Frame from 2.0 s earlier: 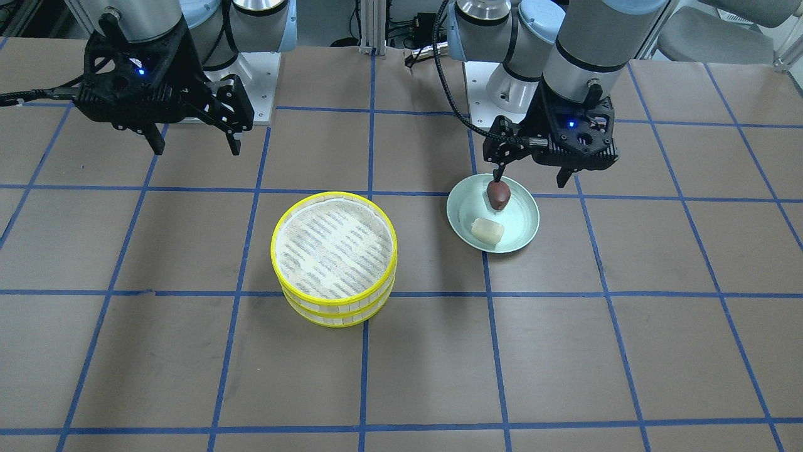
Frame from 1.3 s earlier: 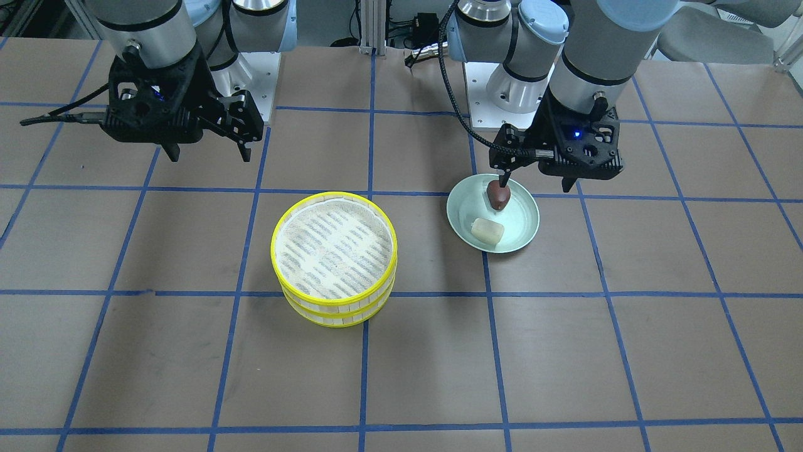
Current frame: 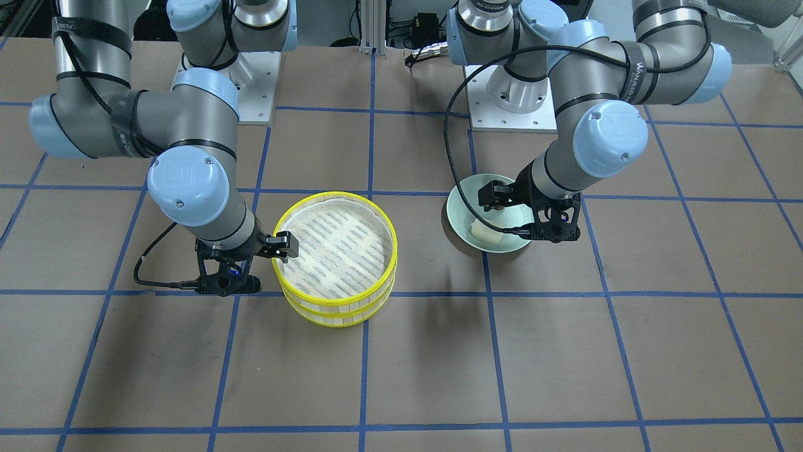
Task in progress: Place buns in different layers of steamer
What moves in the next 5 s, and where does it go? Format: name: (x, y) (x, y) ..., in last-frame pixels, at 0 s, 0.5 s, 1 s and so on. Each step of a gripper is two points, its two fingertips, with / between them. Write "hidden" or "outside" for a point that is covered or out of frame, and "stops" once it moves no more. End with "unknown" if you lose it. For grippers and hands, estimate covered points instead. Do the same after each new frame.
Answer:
yellow-rimmed steamer layer: (334, 252) (331, 256) (329, 260) (327, 261) (323, 253) (280, 245) (199, 239) (173, 237) (173, 237) (185, 239) (226, 244)
white bun: (487, 230) (487, 230) (487, 230) (489, 230) (501, 230) (492, 236) (462, 249) (402, 257) (366, 264) (341, 269) (344, 265)
robot's left gripper: (532, 208)/(488, 207) (509, 214)/(471, 213) (503, 226)/(469, 225) (494, 229)/(477, 229) (500, 229)/(490, 230) (512, 218)/(505, 219) (470, 237)/(463, 238) (396, 246)/(390, 246) (353, 254)/(346, 254) (353, 260)/(333, 257) (416, 272)/(366, 269)
robot's right gripper: (285, 256)/(236, 257) (280, 260)/(246, 261) (274, 259)/(261, 259) (273, 257)/(269, 257) (274, 248)/(269, 248) (234, 233)/(230, 233) (134, 232)/(129, 232) (112, 232)/(107, 232) (112, 232)/(106, 232) (114, 233)/(108, 233) (125, 233)/(120, 233)

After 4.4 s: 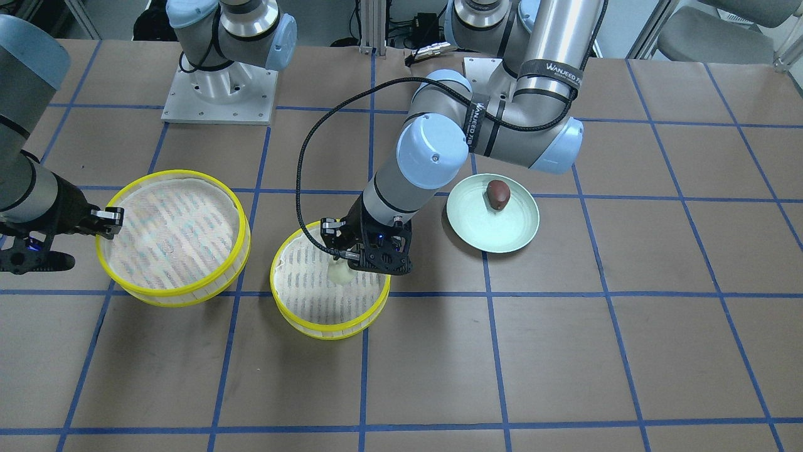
yellow-rimmed steamer layer: (173, 237) (214, 243) (255, 248) (285, 253) (301, 257) (317, 261) (327, 264) stops
brown bun: (498, 193) (498, 193) (498, 193) (498, 193) (498, 193) (498, 193) (498, 193) (498, 193) (498, 193) (498, 203) (497, 215)
robot's left gripper: (348, 258)/(338, 256) (390, 266)/(343, 262) (480, 275)/(429, 274) (556, 250)/(506, 253) (557, 220)/(514, 222) (535, 202)/(497, 203) (524, 199)/(488, 202) (515, 199)/(484, 203) (504, 201)/(493, 202) (517, 212)/(512, 212) (533, 220)/(530, 220)
robot's right gripper: (113, 233)/(108, 233) (118, 232)/(113, 232) (174, 236)/(169, 235) (253, 246)/(248, 246) (268, 251)/(263, 250) (271, 256)/(267, 255) (274, 255)/(269, 255) (274, 255)/(267, 254) (288, 253)/(252, 250) (276, 232)/(220, 228) (251, 147)/(183, 145)

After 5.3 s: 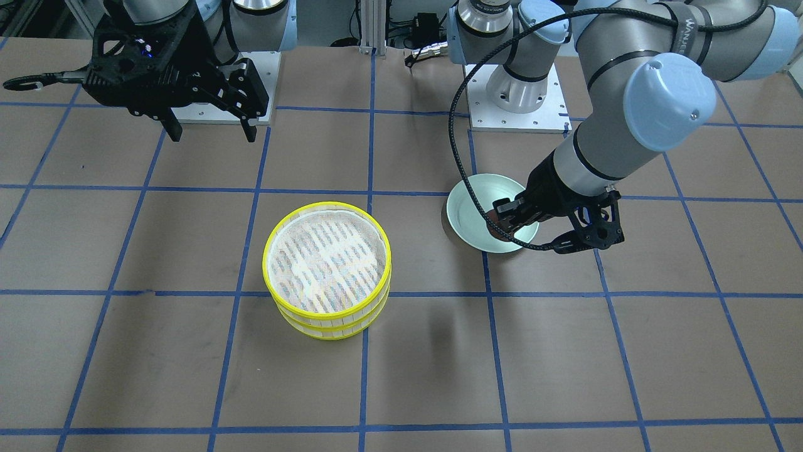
brown bun: (497, 222) (422, 234) (370, 246) (364, 259) (358, 272) (354, 282) stops
robot's left gripper: (505, 229)/(501, 229) (422, 236)/(418, 236) (370, 249)/(367, 249) (369, 257)/(348, 258) (425, 261)/(377, 264) (531, 233)/(475, 235) (593, 173)/(533, 174) (607, 138)/(544, 141) (608, 131)/(545, 134) (607, 134)/(544, 137) (604, 137)/(542, 139)

